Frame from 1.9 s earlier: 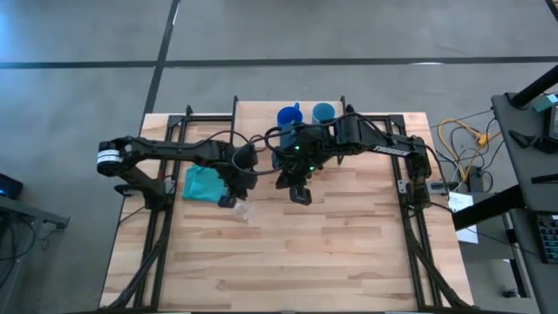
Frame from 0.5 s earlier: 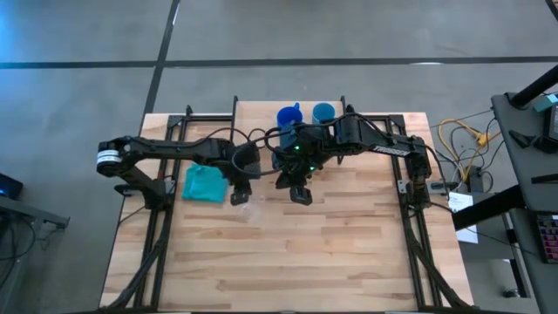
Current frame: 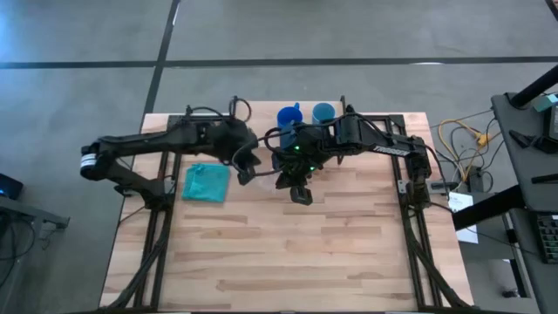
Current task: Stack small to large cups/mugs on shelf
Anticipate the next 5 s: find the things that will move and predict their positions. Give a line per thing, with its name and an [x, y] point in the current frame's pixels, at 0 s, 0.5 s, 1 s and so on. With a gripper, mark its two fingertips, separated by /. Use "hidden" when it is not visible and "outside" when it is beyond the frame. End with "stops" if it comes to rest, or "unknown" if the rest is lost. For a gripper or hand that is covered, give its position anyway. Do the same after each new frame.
clear plastic cup: [263, 175] [261, 143] [260, 127] [257, 125] [254, 123] [253, 123] stops
robot's left gripper: [260, 162]/[260, 162] [252, 129]/[252, 129] [247, 116]/[247, 116] [246, 118]/[246, 118] [246, 114]/[246, 114] [246, 115]/[246, 115] [246, 115]/[246, 115] [244, 117]/[244, 117] [244, 116]/[244, 116] [245, 111]/[248, 113] [248, 101]/[251, 103]
robot's right gripper: [277, 187]/[277, 185] [277, 188]/[277, 186] [279, 188]/[279, 186] [281, 185]/[281, 184] [282, 181]/[282, 179] [282, 177]/[282, 175] stops

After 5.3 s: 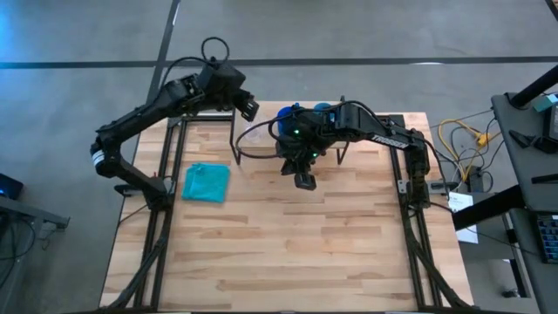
robot's left gripper: [249, 93]/[252, 95] [221, 83]/[223, 86] [181, 77]/[184, 80] [166, 88]/[169, 91] [160, 89]/[163, 92] [170, 95]/[172, 97] [168, 99]/[170, 101] [174, 104]/[176, 106] [179, 117]/[181, 119] [174, 131]/[176, 133] [186, 138]/[188, 140]
robot's right gripper: [282, 174]/[282, 172] [293, 165]/[293, 163] [326, 152]/[326, 150] [335, 142]/[335, 140] [342, 139]/[342, 137] [357, 147]/[356, 145] [366, 151]/[366, 149] [362, 155]/[362, 153] [369, 159]/[369, 157] [367, 166]/[367, 164] [362, 171]/[361, 170]

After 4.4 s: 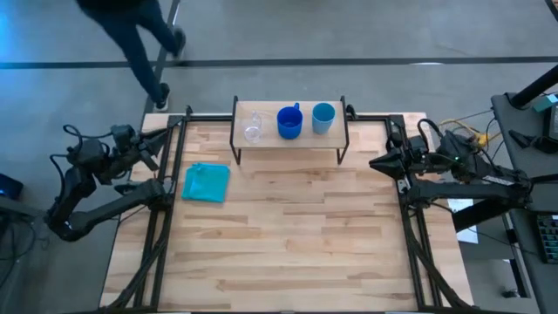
robot's left gripper: [174, 129]/[176, 131] [182, 138]/[184, 139] [197, 144]/[199, 146] [213, 151]/[214, 153] [216, 155]/[217, 157] [218, 161]/[219, 164] [220, 166]/[221, 169] [224, 170]/[224, 173] [224, 170]/[224, 173] [223, 169]/[223, 172] [219, 165]/[219, 168]
robot's right gripper: [368, 164]/[368, 163] [363, 170]/[363, 169] [354, 174]/[354, 172] [352, 175]/[351, 173] [349, 177]/[349, 175] [349, 177]/[349, 176] [349, 179]/[348, 177] stops

